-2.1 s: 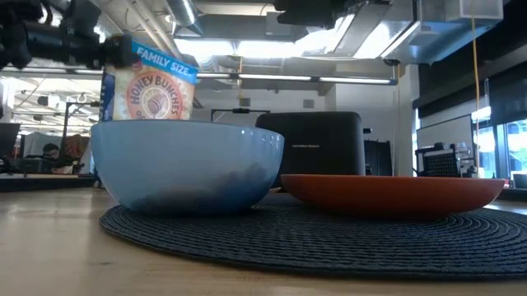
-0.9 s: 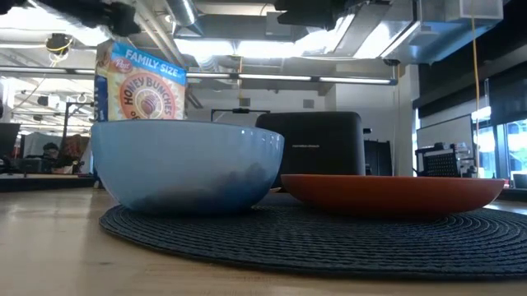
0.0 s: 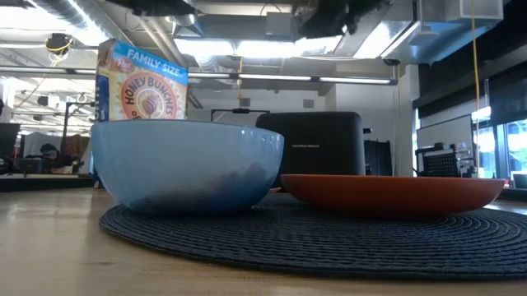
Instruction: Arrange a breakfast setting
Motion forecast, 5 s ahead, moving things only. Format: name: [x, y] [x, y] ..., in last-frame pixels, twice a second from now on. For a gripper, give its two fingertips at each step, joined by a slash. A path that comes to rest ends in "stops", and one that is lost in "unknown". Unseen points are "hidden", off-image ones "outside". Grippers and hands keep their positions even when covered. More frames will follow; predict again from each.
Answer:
robot's left gripper: [189, 13]/[197, 13] [218, 31]/[225, 32] [222, 45]/[230, 40] [222, 47]/[230, 42] [222, 47]/[230, 42] [222, 47]/[230, 43] [219, 52]/[227, 49] [216, 56]/[225, 54] [216, 56]/[225, 54] [215, 59]/[225, 57] [215, 60]/[224, 58]
robot's right gripper: [300, 37]/[307, 42] [305, 74]/[310, 80] [301, 105]/[306, 108] [302, 117]/[305, 119] [303, 122]/[305, 123] [304, 122]/[305, 123] [303, 121]/[304, 123] [305, 123]/[306, 124] [307, 125]/[308, 126] [306, 124]/[306, 124] [308, 109]/[309, 110]

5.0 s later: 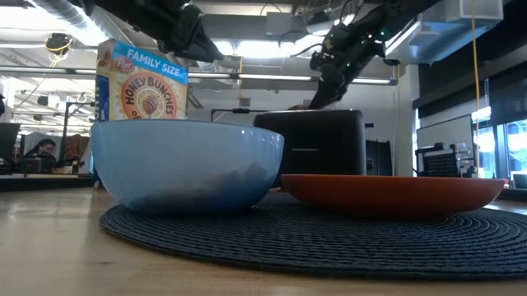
robot's left gripper: [215, 60]/[224, 58] [215, 61]/[224, 58] [215, 61]/[224, 58] [215, 61]/[224, 58] [214, 65]/[224, 63] [219, 71]/[229, 71] stops
robot's right gripper: [308, 109]/[309, 110] [305, 110]/[306, 111] [306, 113]/[306, 114] [306, 114]/[307, 114] [307, 94]/[308, 94] [311, 89]/[311, 90] [313, 107]/[315, 107] [316, 115]/[318, 115] stops

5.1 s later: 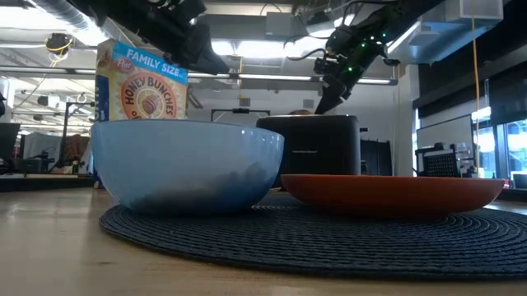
robot's left gripper: [219, 73]/[229, 72] [218, 74]/[228, 73] [218, 74]/[228, 73] [220, 86]/[230, 86] [215, 117]/[225, 118] [244, 93]/[251, 91] [272, 38]/[278, 33] [294, 79]/[301, 76] [293, 102]/[295, 104] [295, 113]/[297, 115] [296, 114]/[297, 115]
robot's right gripper: [314, 115]/[315, 115] [314, 115]/[315, 115] [311, 108]/[315, 109] [311, 104]/[317, 106] [316, 124]/[322, 125] [301, 102]/[306, 105] [319, 40]/[321, 47] [346, 44]/[346, 50] [346, 49]/[349, 54] stops

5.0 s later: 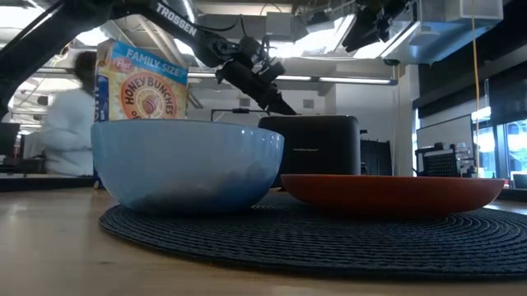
slice of bread: [305, 133] [305, 133] [305, 133] [305, 133] [305, 133] [305, 133] [303, 127] [303, 121] stops
robot's left gripper: [296, 114]/[297, 115] [296, 108]/[298, 109] [297, 113]/[297, 114] [298, 115]/[298, 116] [298, 116]/[298, 116] [297, 117]/[297, 117] [301, 106]/[301, 106] [303, 100]/[303, 100] stops
robot's right gripper: [342, 46]/[346, 51] [342, 46]/[346, 51] [342, 46]/[346, 51] [342, 46]/[346, 51] [342, 46]/[346, 51] [342, 46]/[346, 51] [342, 46]/[346, 51] [338, 56]/[342, 61] [313, 80]/[319, 86] [304, 95]/[310, 101] [295, 108]/[299, 113]

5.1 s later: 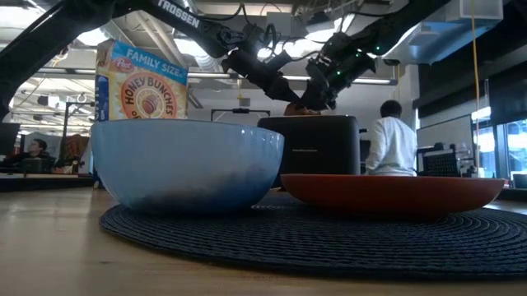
slice of bread: [301, 123] [301, 123] [300, 120] [299, 107] [302, 83] [302, 68] [302, 53] [302, 47] [302, 45] [307, 37] [315, 22]
robot's left gripper: [302, 100]/[302, 100] [302, 100]/[302, 100] [302, 100]/[303, 100] [293, 74]/[296, 73] [289, 70]/[293, 66] [296, 64]/[298, 60] [299, 57]/[299, 56] [300, 48]/[300, 47] [297, 50]/[297, 49] [306, 40]/[306, 39] [309, 29]/[309, 27]
robot's right gripper: [295, 109]/[299, 114] [294, 115]/[296, 118] [296, 118]/[297, 118] [297, 100]/[297, 101] [301, 74]/[301, 75] [298, 56]/[298, 56] [298, 42]/[299, 43] [300, 35]/[300, 38] [307, 8]/[305, 27] [321, 7]/[319, 29] [329, 1]/[331, 24]

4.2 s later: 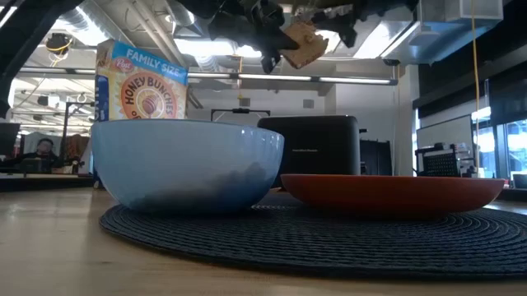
slice of bread: [302, 45] [310, 31] [319, 16] [326, 62] [333, 108] [338, 136] [341, 149] [340, 154] [335, 170] [333, 176] [333, 176]
robot's left gripper: [300, 47]/[300, 46] [308, 36]/[308, 35] [314, 22]/[314, 20] [340, 67]/[340, 64] [324, 121]/[324, 120] [331, 145]/[332, 144] [330, 150]/[332, 146] [326, 156]/[333, 142] [313, 121]/[320, 103] [276, 94]/[284, 84] [250, 108]/[257, 101]
robot's right gripper: [318, 8]/[316, 27] [322, 2]/[320, 30] outside/[343, 15] outside/[356, 6] outside/[363, 0] outside outside outside outside outside [349, 2]/[357, 20]

